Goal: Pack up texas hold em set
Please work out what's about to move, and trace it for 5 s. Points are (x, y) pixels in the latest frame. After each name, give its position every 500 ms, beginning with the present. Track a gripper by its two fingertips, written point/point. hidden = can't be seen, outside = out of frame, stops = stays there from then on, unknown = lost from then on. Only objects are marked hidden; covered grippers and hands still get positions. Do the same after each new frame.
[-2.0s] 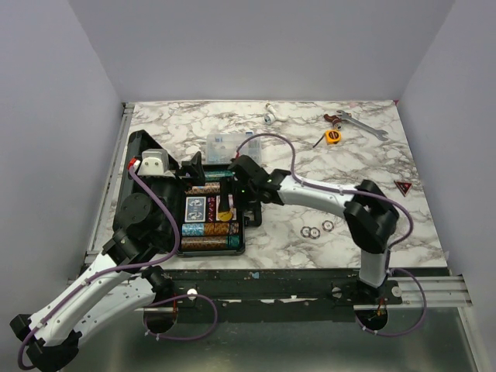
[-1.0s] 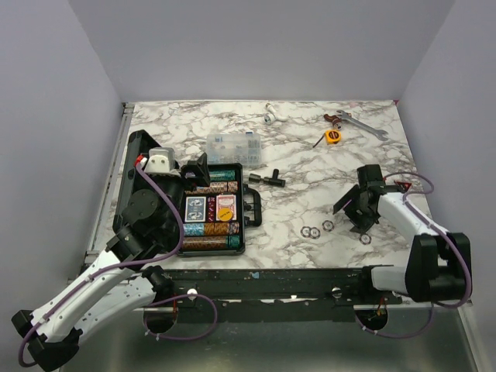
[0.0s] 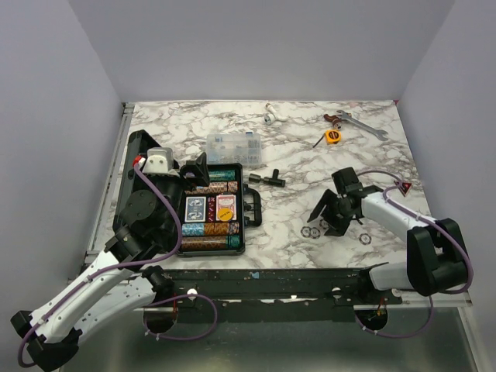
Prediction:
red and black triangular button: (403, 187) (403, 187) hidden (402, 187) (401, 184) (398, 178) (395, 173) (395, 171) (395, 171) (395, 171) (386, 174)
robot's left gripper: (171, 151)/(205, 152) (171, 151)/(204, 152) (177, 153)/(211, 156) (191, 153)/(222, 157) (199, 140)/(230, 144) (200, 146)/(232, 153) stops
robot's right gripper: (309, 221)/(325, 233) (318, 204)/(338, 220) (391, 182)/(404, 205) (409, 178)/(421, 201) (394, 174)/(409, 194) (379, 164)/(398, 179) (385, 161)/(398, 180) (390, 158)/(400, 178) (394, 162)/(403, 179) (395, 164)/(402, 177) (388, 166)/(396, 178)

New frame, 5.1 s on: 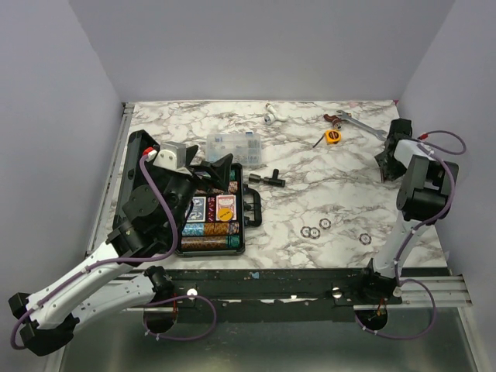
red and black triangular button: (384, 174) (334, 168) hidden hidden hidden (197, 205) (194, 207) stops
robot's left gripper: (199, 146)/(231, 153) (185, 143)/(219, 149) (157, 143)/(193, 144) (155, 142)/(192, 143) (156, 142)/(193, 143) (158, 143)/(194, 143) (160, 143)/(196, 144) (161, 144)/(197, 145) (160, 144)/(196, 145) (155, 144)/(192, 145) (153, 144)/(189, 144)
robot's right gripper: (381, 167)/(389, 179) (329, 162)/(342, 170) (225, 182)/(239, 183) (198, 204)/(211, 200) (190, 204)/(204, 205) (186, 200)/(200, 204) (186, 204)/(200, 208) (182, 204)/(201, 209) (184, 206)/(200, 208) (172, 208)/(179, 208) (173, 210)/(178, 211)

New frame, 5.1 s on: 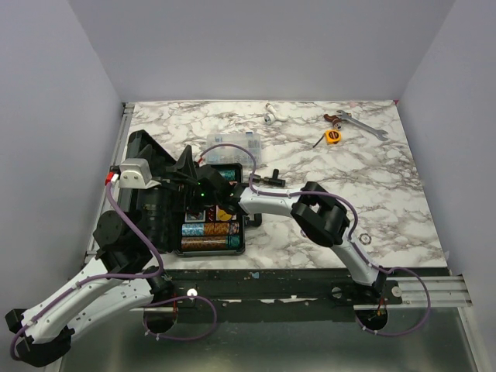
robot's left gripper: (152, 144)/(189, 144) (152, 144)/(189, 144) (152, 144)/(188, 144) (161, 143)/(197, 144) (170, 144)/(206, 146) (177, 144)/(212, 147) (179, 144)/(214, 147) stops
robot's right gripper: (174, 210)/(179, 210) (177, 210)/(182, 210) (199, 203)/(213, 200) (301, 195)/(325, 206) (305, 221)/(328, 234) (306, 227)/(320, 234) (306, 227)/(320, 235) (308, 230)/(320, 237) (309, 230)/(319, 235) (306, 229)/(315, 234) (303, 229)/(311, 233)

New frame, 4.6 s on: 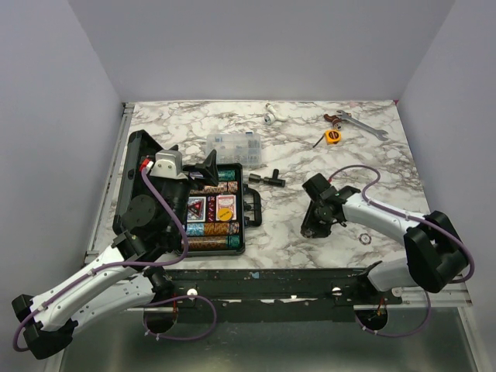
grey and white poker chip: hidden hidden hidden (325, 224) (325, 223) (323, 222) (321, 218) (315, 218) (308, 227) (306, 230) (306, 231)
robot's right gripper: (304, 231)/(313, 235) (303, 230)/(311, 233) (298, 228)/(316, 236) (312, 217)/(330, 226) (318, 219)/(334, 226) (317, 219)/(329, 225) (318, 216)/(327, 221) (311, 219)/(320, 223) (303, 227)/(312, 231) stops

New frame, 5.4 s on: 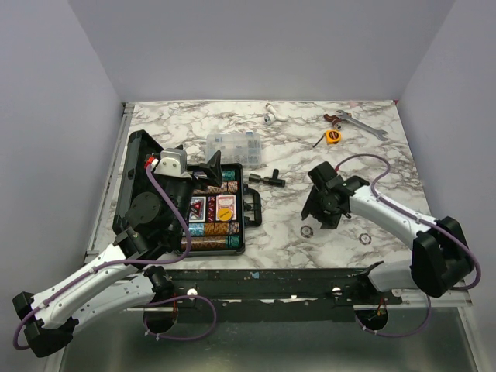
grey and white poker chip: (365, 239) (365, 239) (365, 239) (365, 239) (365, 237) (363, 236) (355, 231) (334, 220) (309, 219) (305, 225) (306, 227)
robot's right gripper: (305, 218)/(321, 226) (336, 207)/(353, 223) (352, 221)/(367, 240) (358, 225)/(371, 244) (359, 229)/(368, 243) (359, 232)/(365, 241) (355, 226)/(361, 235) (330, 215)/(337, 222) (305, 215)/(313, 221) (302, 223)/(310, 228) (302, 225)/(311, 229)

